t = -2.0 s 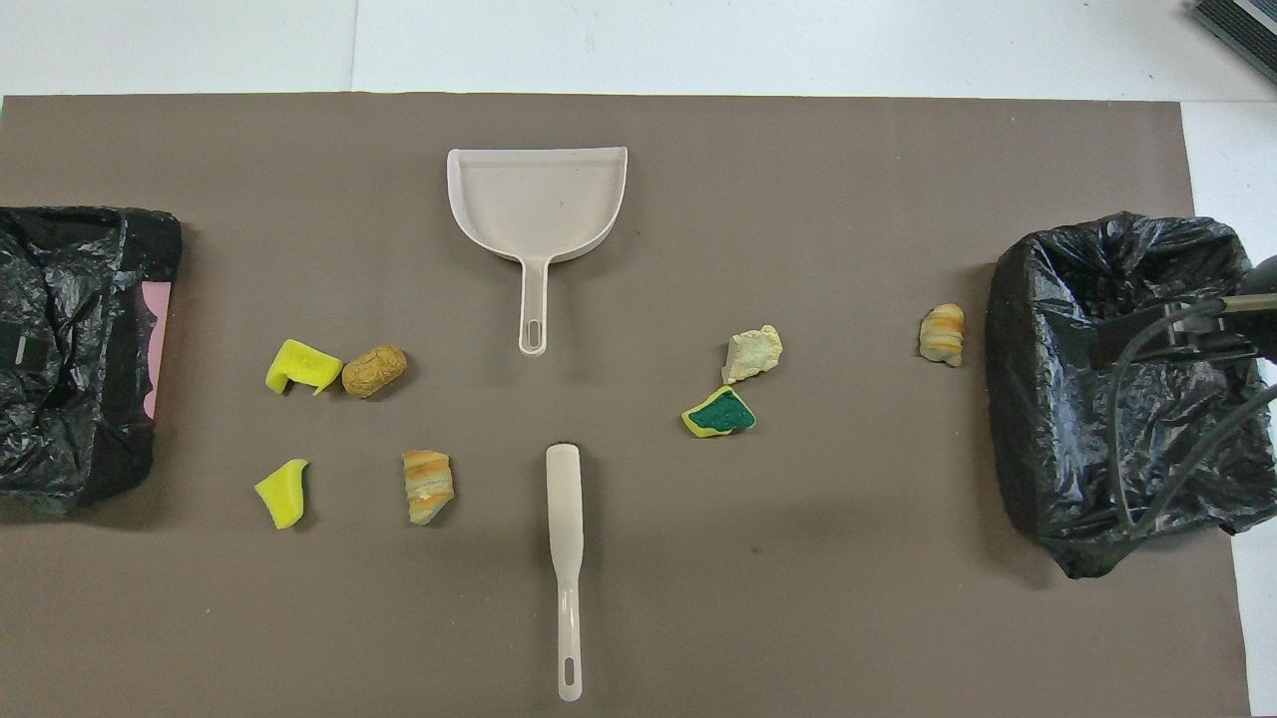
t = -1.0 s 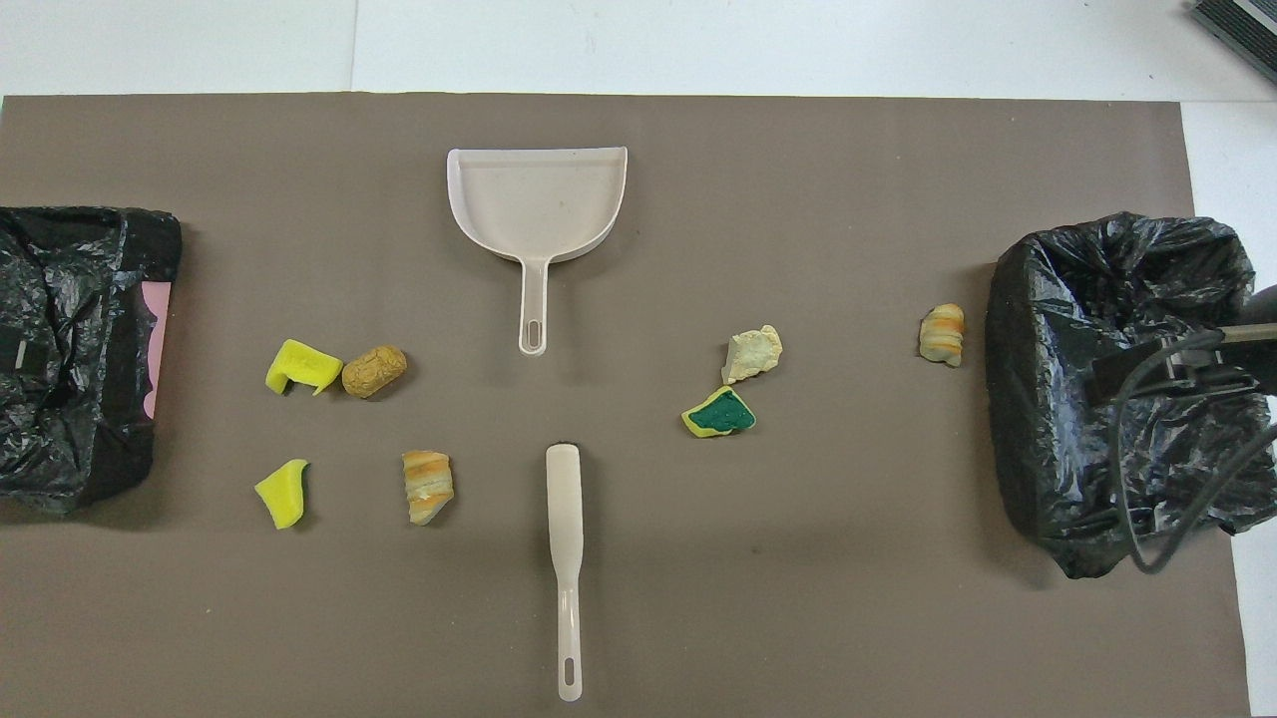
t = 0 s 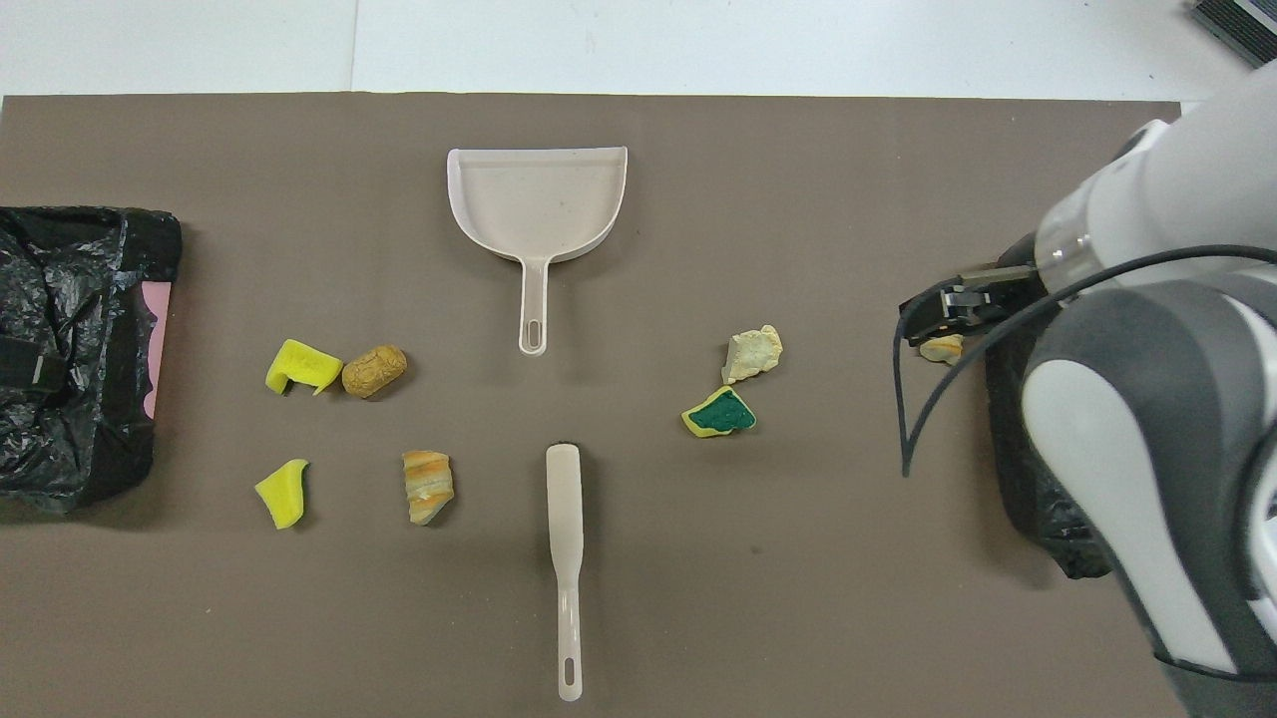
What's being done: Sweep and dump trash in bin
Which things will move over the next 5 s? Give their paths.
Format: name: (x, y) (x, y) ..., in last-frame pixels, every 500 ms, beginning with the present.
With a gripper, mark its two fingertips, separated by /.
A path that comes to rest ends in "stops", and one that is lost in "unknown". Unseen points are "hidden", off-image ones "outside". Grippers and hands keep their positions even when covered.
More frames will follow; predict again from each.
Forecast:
beige dustpan: (537, 223) (537, 223) (537, 223) (537, 223) (537, 223) (539, 223) (563, 216) (610, 176) (568, 224) (558, 310) (580, 371)
beige hand brush: (567, 568) (567, 568) (567, 568) (567, 568) (567, 568) (566, 568) (556, 565) (434, 518) (290, 509) (225, 555) (232, 595)
robot's left gripper: (45, 373)/outside (151, 429)/(30, 409) (398, 546)/(297, 524) (537, 614)/(448, 598) (602, 624)/(524, 617) (588, 621)/(540, 616) (566, 615)/(545, 614) (455, 572)/(432, 573) (316, 556)/(292, 562) (249, 604)/(224, 613) (260, 643)/(236, 655)
robot's right gripper: (1018, 328)/(920, 336) (821, 313)/(735, 310) (668, 294)/(588, 276) (602, 293)/(528, 275) (585, 311)/(521, 300) (573, 318)/(521, 312) (565, 307)/(539, 303) (611, 263)/(585, 258) (615, 310)/(589, 315) (653, 357)/(633, 376) (692, 373)/(687, 399)

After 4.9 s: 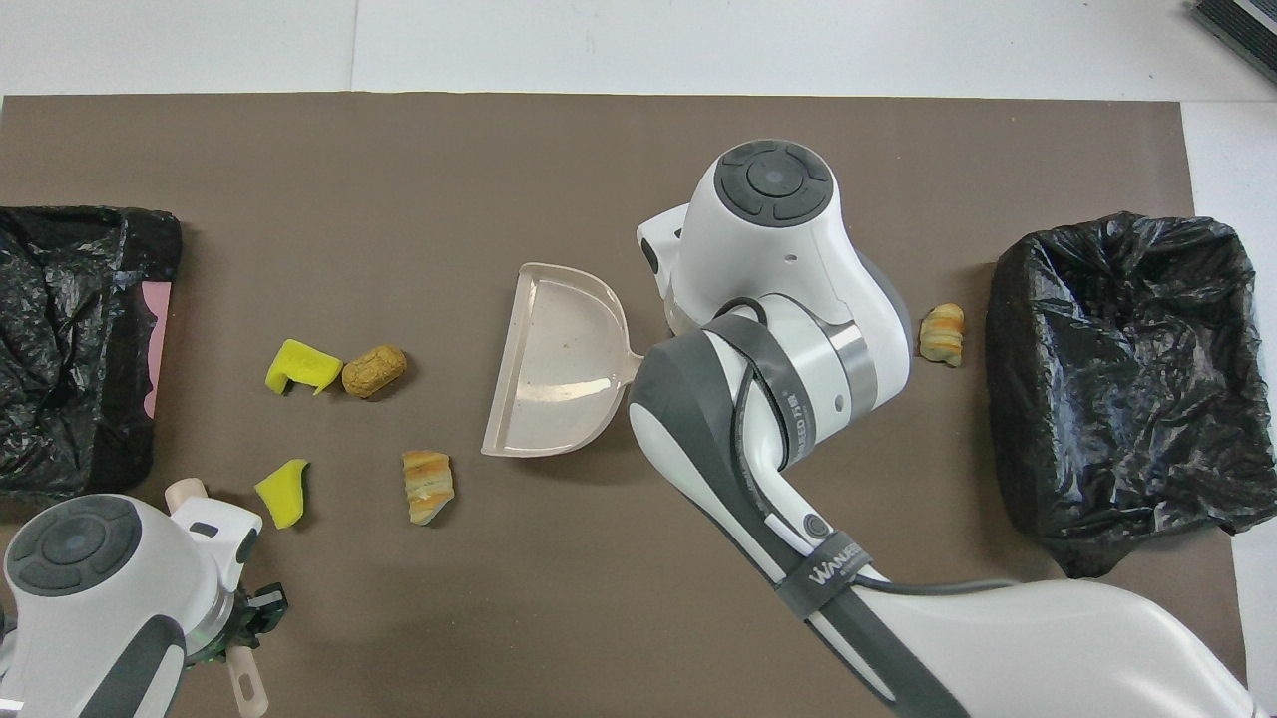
beige dustpan: (577, 363) (591, 403) (601, 429) (602, 430) (603, 431) (603, 431) (598, 431) (587, 431) stops
beige hand brush: (217, 596) (293, 590) (369, 576) (443, 547) (518, 519) (488, 482) (332, 411) (194, 393) (233, 412) (370, 440) (467, 475)
yellow notched sponge piece: (303, 365) (303, 365) (303, 365) (303, 365) (303, 365) (303, 365) (303, 365) (303, 365) (303, 365) (437, 406) (528, 443)
yellow wedge sponge piece: (283, 493) (327, 484) (385, 470) (465, 445) (546, 421) (575, 408) (575, 403) (567, 403) (563, 403) (566, 404) (599, 419)
brown oval bread roll: (373, 371) (373, 371) (373, 371) (373, 371) (373, 371) (373, 371) (373, 371) (373, 371) (373, 371) (474, 386) (553, 401)
orange striped bread piece: (427, 485) (427, 485) (449, 479) (510, 465) (570, 451) (586, 453) (582, 451) (573, 451) (569, 451) (570, 452) (587, 469)
robot's left gripper: (252, 639)/(228, 651) (334, 634)/(312, 644) (387, 624)/(365, 633) (455, 596)/(434, 604) (539, 565)/(518, 569) (527, 540)/(505, 542) (352, 462)/(329, 464) (197, 447)/(174, 446) (234, 464)/(212, 460) (363, 488)/(344, 482) (466, 527)/(447, 521)
robot's right gripper: (688, 365)/(680, 391) (704, 398)/(703, 425) (711, 410)/(710, 437) (711, 412)/(710, 439) (716, 421)/(714, 447) (715, 423)/(713, 448) (713, 424)/(711, 449) (703, 429)/(699, 455) stops

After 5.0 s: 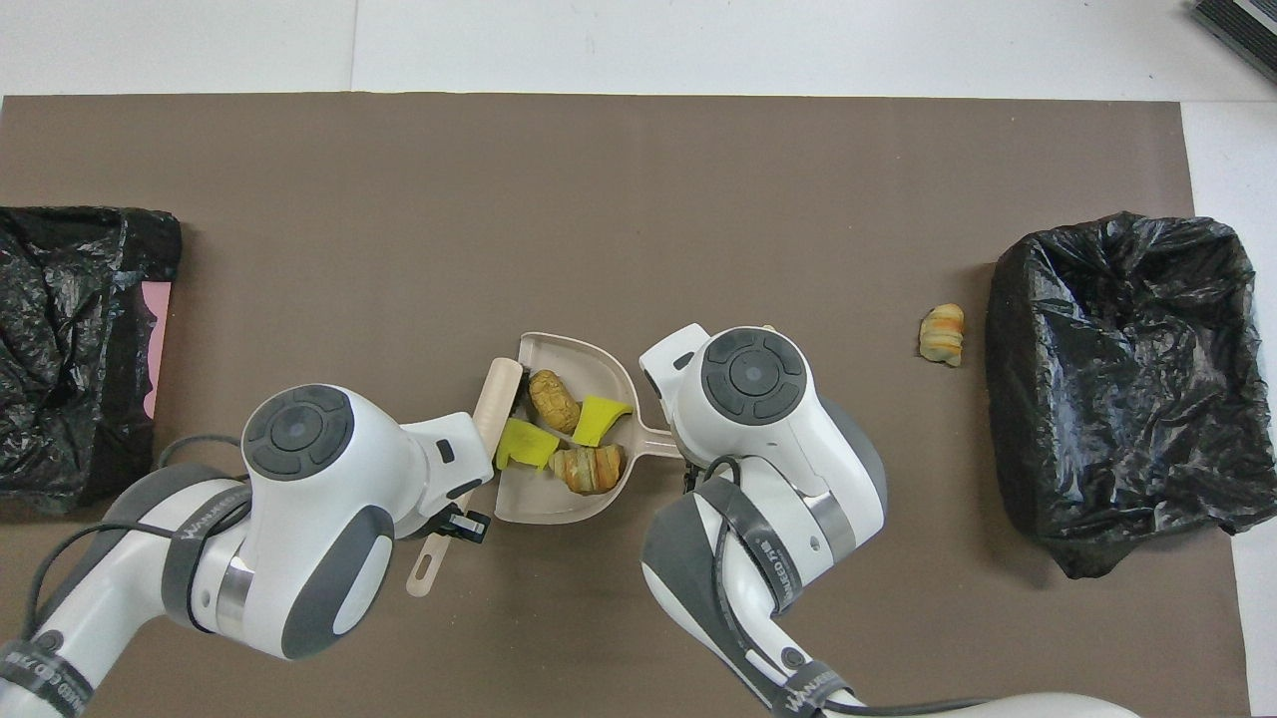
beige dustpan: (581, 431) (584, 431) (599, 430) (657, 415) (715, 400) (758, 389) (911, 357) (1155, 360) (1251, 382) (1235, 412) (1261, 429)
beige hand brush: (465, 475) (492, 475) (479, 461) (488, 507) (498, 553) (505, 588) (546, 621) (551, 636) stops
yellow notched sponge piece: (527, 443) (538, 435) (548, 423) (599, 415) (650, 407) (688, 401) (837, 367) (1076, 373) (1150, 404) (1114, 417) (1115, 415)
yellow wedge sponge piece: (599, 419) (603, 417) (616, 413) (671, 396) (725, 378) (766, 365) (915, 334) (1162, 336) (1263, 358) (1217, 389) (1195, 415)
brown oval bread roll: (553, 401) (565, 396) (576, 392) (627, 376) (678, 361) (716, 349) (867, 315) (1106, 322) (1202, 348) (1165, 385) (1141, 403)
orange striped bread piece: (587, 469) (593, 467) (606, 463) (665, 449) (724, 434) (768, 423) (915, 392) (1161, 396) (1252, 416) (1166, 448) (1131, 463)
robot's left gripper: (462, 525)/(443, 519) (495, 513)/(474, 510) (490, 502)/(468, 504) (492, 514)/(471, 519) (503, 605)/(481, 608) (555, 660)/(533, 663) (574, 687)/(552, 689) (572, 691)/(551, 694) (581, 677)/(535, 682) (577, 542)/(497, 547) (470, 431)/(379, 426)
robot's right gripper: (699, 435)/(694, 461) (701, 437)/(697, 463) (711, 431)/(708, 456) (737, 410)/(737, 436) (812, 390)/(815, 417) (975, 341)/(980, 370) (1195, 318)/(1199, 348) outside outside outside outside

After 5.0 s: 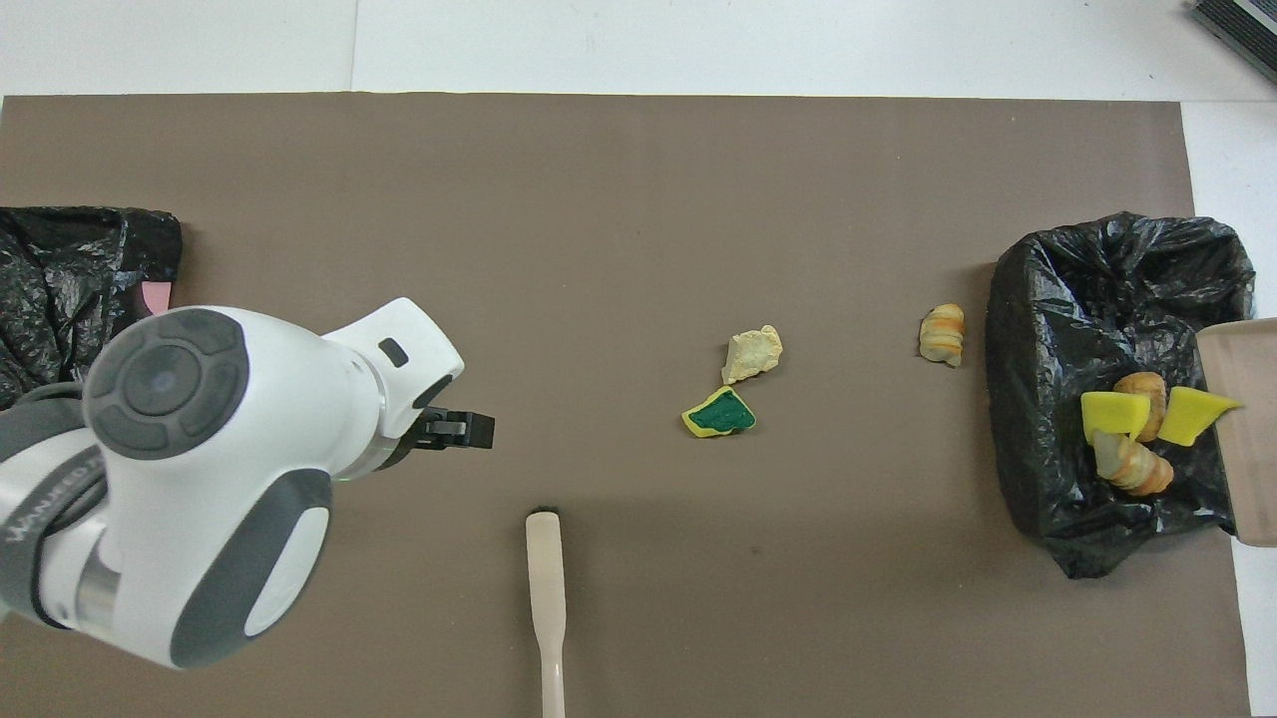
beige dustpan: (1261, 429) (1258, 423) (1233, 392) (1167, 357) (1053, 324) (863, 255) (695, 218) (605, 243) (571, 263) (551, 277) (551, 277)
yellow wedge sponge piece: (1195, 415) (1176, 413) (1114, 372) hidden (1099, 363) hidden (1099, 363) stops
robot's left gripper: (475, 434)/(385, 430) (407, 406)/(311, 395) (289, 344)/(184, 329) (93, 344)/outside (62, 340)/outside (52, 342)/outside (56, 343)/outside (52, 343)/outside (53, 346)/outside (63, 353)/outside (84, 344)/outside
robot's right gripper: outside outside outside outside (1167, 335)/(1157, 367) (969, 320)/(948, 341) (753, 315)/(728, 325) (594, 362)/(568, 363) (577, 374)/(532, 369) (622, 407)/(546, 404) (599, 519)/(520, 521)

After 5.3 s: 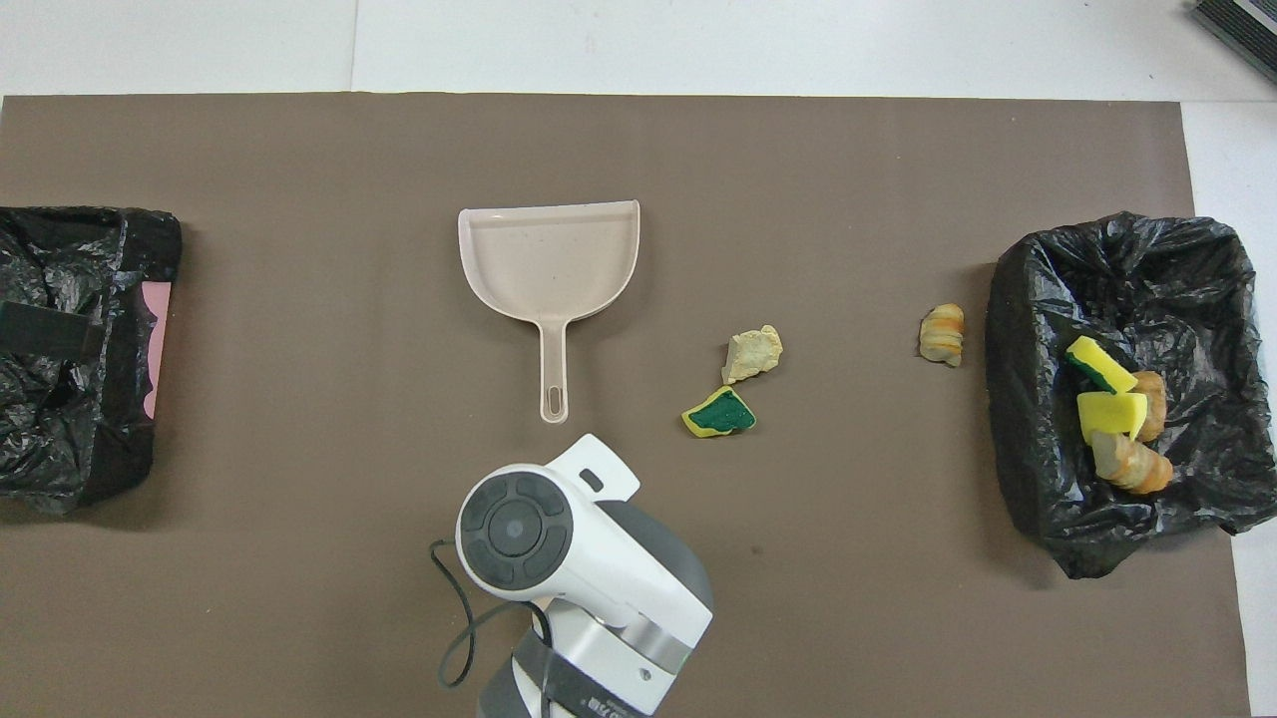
beige dustpan: (551, 277) (551, 277) (551, 277) (551, 277) (551, 277) (549, 278) (548, 271) (540, 276) (523, 307) (524, 341) (519, 381)
beige hand brush: hidden (549, 638) (554, 641) (573, 639) (637, 599) (694, 556) hidden (968, 423) (967, 415) (904, 420) (750, 431)
pale cream chunk: (752, 353) (752, 353) (752, 353) (752, 353) (752, 353) (752, 353) (752, 353) (752, 353) (752, 353) (746, 354) (686, 362)
small croissant piece: (942, 335) (942, 335) (942, 335) (942, 335) (942, 335) (942, 335) (942, 335) (942, 335) (936, 335) (878, 336) (726, 343)
robot's left gripper: (146, 332)/(25, 310) (358, 312)/(262, 289) (526, 342)/(444, 331) (579, 346)/(503, 345) (580, 355)/(510, 356) (567, 360)/(526, 362) (552, 351)/(527, 350) (480, 360)/(458, 347) (442, 374)/(433, 351) (416, 389)/(411, 364) (420, 419)/(416, 395)
robot's right gripper: (594, 582)/(515, 587) (591, 657)/(526, 663) (578, 661)/(547, 663) (576, 671)/(555, 672) (646, 628)/(624, 625) (757, 546)/(735, 541) (917, 462)/(894, 459) (999, 438)/(976, 436) (955, 429)/(933, 428) (848, 444)/(828, 445) (714, 453)/(694, 453)

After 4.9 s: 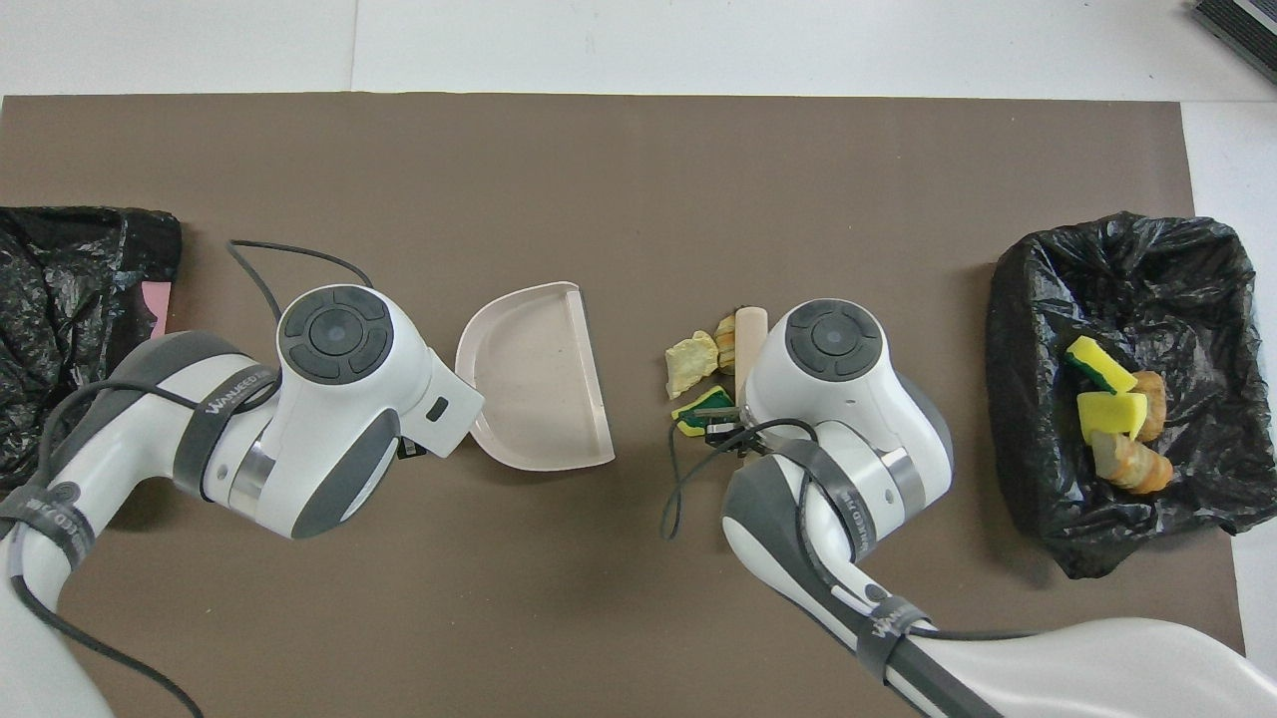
beige dustpan: (519, 381) (519, 384) (517, 389) (517, 389) (517, 389) (513, 385) (475, 345) (339, 285) (138, 275) (8, 285) hidden
beige hand brush: (754, 431) (719, 437) (597, 470) (684, 459) hidden (603, 559) (583, 582) (563, 619) stops
pale cream chunk: (690, 361) (651, 368) (497, 393) (497, 393) (497, 393) (493, 389) (453, 352) (318, 306) (126, 305) hidden hidden
green and yellow sponge piece: (706, 413) (668, 414) (529, 441) (529, 447) (529, 447) (526, 443) (492, 403) (376, 340) (200, 319) (15, 308) hidden
small croissant piece: (730, 343) (693, 349) (547, 385) (549, 383) (549, 383) (545, 379) (506, 341) (372, 278) (174, 261) hidden hidden
robot's left gripper: (420, 416)/(415, 392) (419, 422)/(415, 398) (419, 422)/(416, 398) (420, 420)/(416, 396) (420, 418)/(417, 394) (418, 415)/(414, 390) (381, 386)/(376, 362) (251, 355)/(237, 334) (60, 380)/(38, 362) outside outside
robot's right gripper: (744, 448)/(724, 448) (624, 495)/(604, 496) (616, 492)/(596, 492) (699, 478)/(679, 478) (650, 552)/(629, 553) (626, 584)/(604, 586) (603, 605)/(582, 606) (577, 642)/(556, 643) (572, 653)/(551, 654) (576, 634)/(541, 635) (616, 573)/(535, 566)

